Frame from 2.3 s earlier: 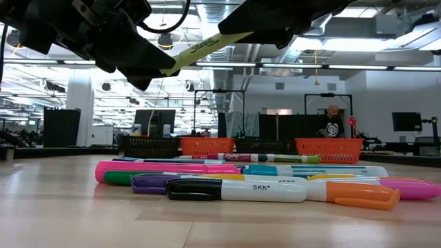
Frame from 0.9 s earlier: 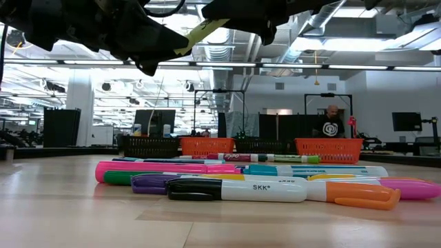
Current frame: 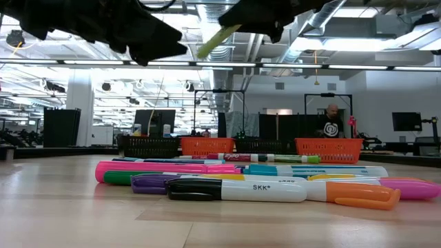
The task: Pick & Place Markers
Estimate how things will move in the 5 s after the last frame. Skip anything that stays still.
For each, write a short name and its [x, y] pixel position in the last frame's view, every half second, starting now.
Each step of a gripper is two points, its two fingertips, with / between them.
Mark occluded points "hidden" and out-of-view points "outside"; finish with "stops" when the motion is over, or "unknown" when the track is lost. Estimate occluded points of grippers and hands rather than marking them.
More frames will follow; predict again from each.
yellow Sharpie highlighter: [223, 35] [263, 38] [303, 81] [318, 104] hidden hidden hidden hidden hidden hidden hidden
robot's left gripper: [186, 49]/[180, 37] [187, 64]/[186, 53] [189, 75]/[188, 66] [188, 75]/[188, 65] [188, 75]/[188, 65] [188, 75]/[188, 65] [188, 75]/[188, 65] [187, 69]/[182, 57] [189, 102]/[182, 93] [176, 114]/[169, 104] [184, 134]/[177, 134]
robot's right gripper: [222, 26]/[223, 28] [263, 33]/[264, 35] [298, 80]/[300, 80] [308, 105]/[310, 106] [310, 119]/[313, 120] [307, 120]/[312, 121] [310, 121]/[317, 121] [292, 74]/[297, 76] [290, 43]/[293, 47] [266, 35]/[269, 38] [276, 14]/[277, 19]

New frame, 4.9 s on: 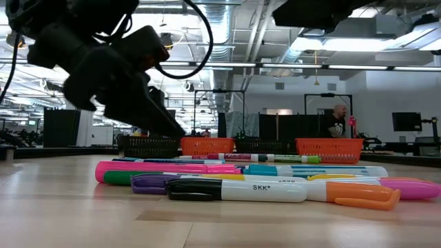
light blue highlighter: [179, 163] [179, 163] [181, 163] [182, 163] [184, 163] [189, 139] [193, 108] [200, 83] [211, 52] [218, 23] [221, 12]
robot's left gripper: [185, 134]/[178, 134] [180, 134]/[171, 134] [178, 146]/[170, 150] [172, 166]/[165, 172] [172, 167]/[168, 171] [173, 166]/[170, 168] [184, 106]/[182, 104] [187, 93]/[185, 89] [200, 64]/[198, 59] [206, 32]/[203, 25] [217, 15]/[216, 9]
robot's right gripper: [274, 17]/[275, 22] [274, 17]/[276, 22] [277, 13]/[278, 18] [276, 14]/[277, 19] [276, 14]/[277, 19] [276, 14]/[277, 19] [278, 7]/[277, 14] [257, 31]/[257, 40] [240, 17]/[237, 30] [241, 15]/[236, 28] outside

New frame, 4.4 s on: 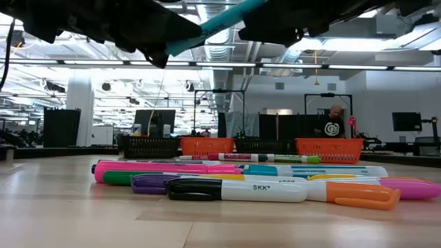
light blue highlighter: [217, 25] [220, 14] [224, 6] [225, 7] [225, 12] [231, 35] [257, 62] [308, 83] [328, 113] [339, 121] [344, 124]
robot's left gripper: [204, 38]/[201, 32] [216, 12]/[214, 5] [218, 15]/[216, 10] [218, 16]/[216, 10] [217, 32]/[217, 25] [196, 45]/[195, 35] [165, 55]/[162, 44] stops
robot's right gripper: [243, 25]/[239, 36] outside/[227, 0] outside/[222, 4] outside/[220, 2] [220, 0]/[220, 4] [222, 20]/[222, 23] [253, 49]/[254, 50] [303, 80]/[305, 80] [327, 112]/[329, 111] [334, 117]/[336, 116] [335, 119]/[339, 118]

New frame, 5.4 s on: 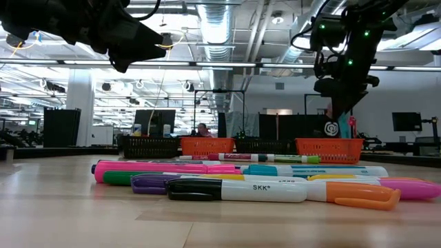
robot's left gripper: [165, 53]/[162, 42] [165, 53]/[162, 42] [165, 53]/[162, 42] [160, 66]/[156, 54] [175, 89]/[166, 77] [168, 84]/[153, 74] [162, 136]/[145, 137] [162, 134]/[143, 134] [153, 143]/[130, 142] [153, 154]/[135, 155] [152, 154]/[137, 155]
robot's right gripper: [335, 119]/[340, 117] [328, 118]/[338, 115] [306, 107]/[317, 106] [291, 63]/[299, 68] [324, 26]/[312, 40] [332, 15]/[316, 32] [330, 6]/[314, 25] stops

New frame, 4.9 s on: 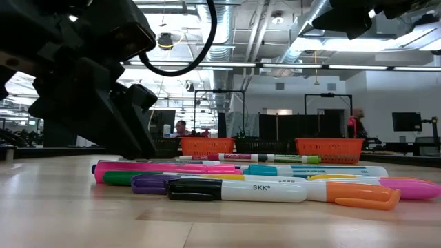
pink highlighter: [167, 172] [169, 172] [170, 171] [171, 171] [171, 170] [180, 134] [201, 50] [211, 0] [217, 0] stops
dark blue Expo marker: [152, 168] [158, 167] [161, 166] [164, 165] [165, 165] [163, 165] [158, 167] [161, 166] [165, 165] [160, 166] [162, 166]
robot's left gripper: [152, 154]/[137, 155] [147, 164]/[133, 166] [148, 174]/[135, 178] [154, 179]/[144, 182] [153, 179]/[145, 181] [162, 135]/[156, 133] [201, 46]/[198, 40] outside outside stops
robot's right gripper: [330, 6]/[314, 25] [329, 6]/[314, 25] [328, 6]/[313, 25] [328, 6]/[312, 25] [328, 6]/[313, 25] outside/[312, 13] outside outside outside outside outside

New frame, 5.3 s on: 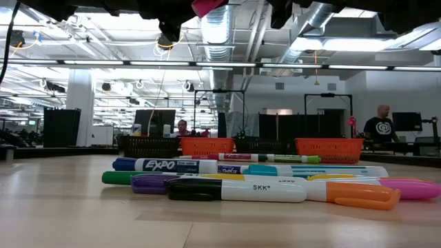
pink highlighter: [217, 0] [217, 0] [232, 13] [271, 46] [310, 79] [333, 99] hidden hidden hidden hidden hidden
robot's left gripper: outside [226, 12]/outside [194, 12]/outside [190, 18]/[183, 1] [185, 37]/[179, 23] [186, 48]/[183, 35] [186, 47]/[183, 35] [186, 47]/[183, 35] [186, 48]/[182, 35] [178, 63]/[174, 53] [158, 103]/[153, 96]
robot's right gripper: outside outside outside [296, 16]/[297, 18] [317, 78]/[318, 78] [326, 108]/[328, 107] [327, 128]/[330, 126] [324, 132]/[334, 126] [312, 112]/[323, 108] [310, 48]/[316, 54] [343, 36]/[335, 45]

